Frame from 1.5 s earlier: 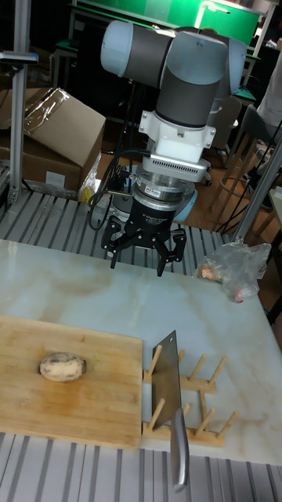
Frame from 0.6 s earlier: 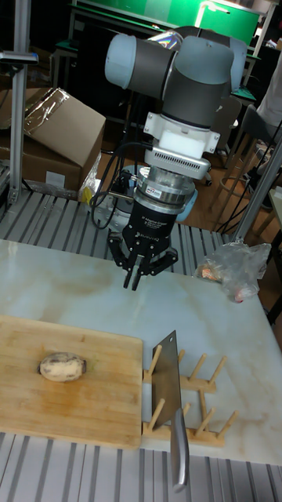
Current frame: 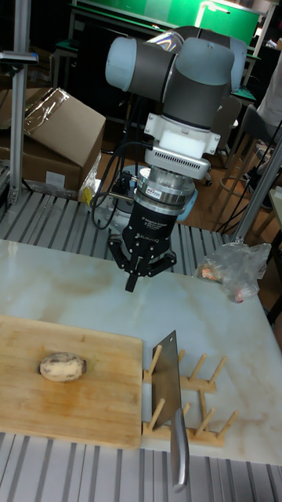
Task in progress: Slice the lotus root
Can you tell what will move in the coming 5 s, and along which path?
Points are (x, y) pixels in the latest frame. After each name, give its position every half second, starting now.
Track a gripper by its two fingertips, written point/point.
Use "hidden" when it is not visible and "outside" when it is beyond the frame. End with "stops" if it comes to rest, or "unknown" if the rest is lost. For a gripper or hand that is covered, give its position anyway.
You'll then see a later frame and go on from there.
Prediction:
black two-finger gripper: (127, 290)/(131, 291) (127, 290)/(131, 291) (127, 291)/(131, 292) (126, 290)/(130, 291) (131, 291)/(134, 292) (137, 293)/(140, 294) (139, 290)/(143, 291) (143, 287)/(146, 287) (144, 284)/(147, 284) stops

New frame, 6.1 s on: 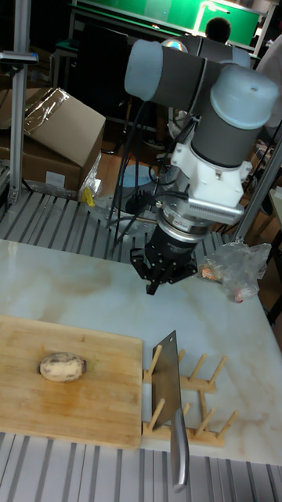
black two-finger gripper: (149, 293)/(152, 294) (149, 305)/(155, 306) (150, 318)/(159, 319) (155, 333)/(165, 335) (166, 353)/(177, 355) (177, 373)/(188, 376) (179, 381)/(191, 384) (178, 386)/(190, 388) (178, 382)/(189, 385) (177, 385)/(188, 387) (176, 391)/(188, 393)

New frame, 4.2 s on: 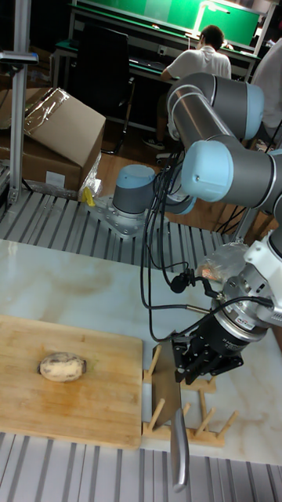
steel cleaver: (171, 404) (171, 404) (171, 404) (171, 404) (171, 404) (171, 404) (171, 404) (171, 404) (171, 403) (173, 400) (175, 392)
black two-finger gripper: (178, 381)/(188, 383) (177, 387)/(188, 390) (175, 393)/(188, 396) (174, 399)/(186, 402) (171, 405)/(181, 406) (170, 408)/(179, 409) (168, 410)/(177, 410) (168, 410)/(175, 411) (168, 410)/(173, 410) (169, 408)/(174, 408) (173, 400)/(177, 400)

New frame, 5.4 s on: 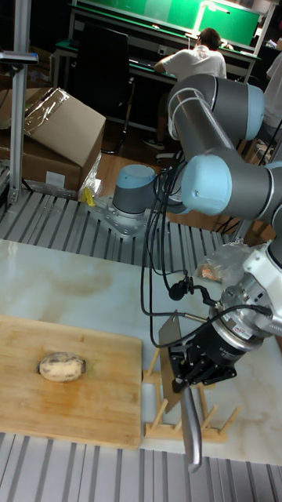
steel cleaver: (178, 383) (181, 362) (174, 349) (164, 340) (148, 342) (133, 343) (120, 345) (108, 347) (96, 348) (86, 349) (80, 349)
black two-finger gripper: (176, 391)/(180, 391) (178, 369)/(182, 368) (171, 354)/(176, 354) (161, 345)/(166, 345) (145, 347)/(149, 346) (129, 349)/(133, 348) (116, 350)/(120, 349) (104, 351)/(108, 350) (91, 351)/(96, 351) (82, 351)/(86, 351) (76, 352)/(81, 352)

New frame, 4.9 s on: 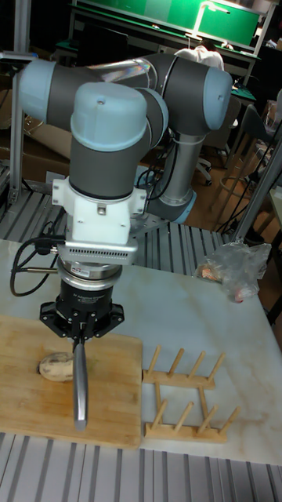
steel cleaver: (79, 348) (81, 352) (80, 354) (79, 354) (78, 354) (79, 353) (77, 353) (76, 354) (75, 356) stops
lotus root: (61, 367) (61, 367) (61, 367) (61, 367) (61, 367) (61, 367) (60, 367) (59, 367) (57, 366) (53, 365) (47, 365)
black two-finger gripper: (76, 351)/(81, 351) (79, 354)/(84, 354) (78, 355)/(83, 355) (78, 355)/(82, 355) (77, 355)/(82, 355) (78, 354)/(82, 354) (76, 355)/(81, 355) (75, 356)/(80, 356) (74, 358)/(79, 358) stops

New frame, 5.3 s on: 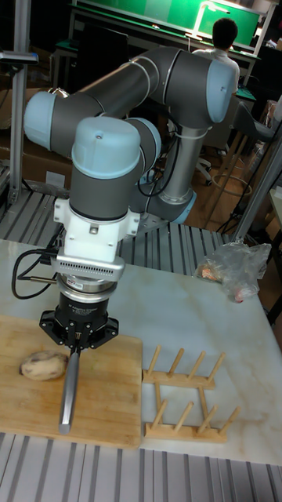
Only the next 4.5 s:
steel cleaver: (74, 356) (68, 351) (67, 347) (67, 345) (66, 345) (63, 343) (60, 342) (54, 342) (47, 347) (45, 353)
black two-finger gripper: (72, 358)/(77, 358) (66, 352)/(71, 352) (65, 348)/(70, 349) (64, 347)/(69, 348) (62, 347)/(67, 348) (59, 347)/(63, 347) (55, 346)/(60, 346) (49, 347)/(54, 347) (42, 352)/(47, 351) (40, 358)/(45, 357)

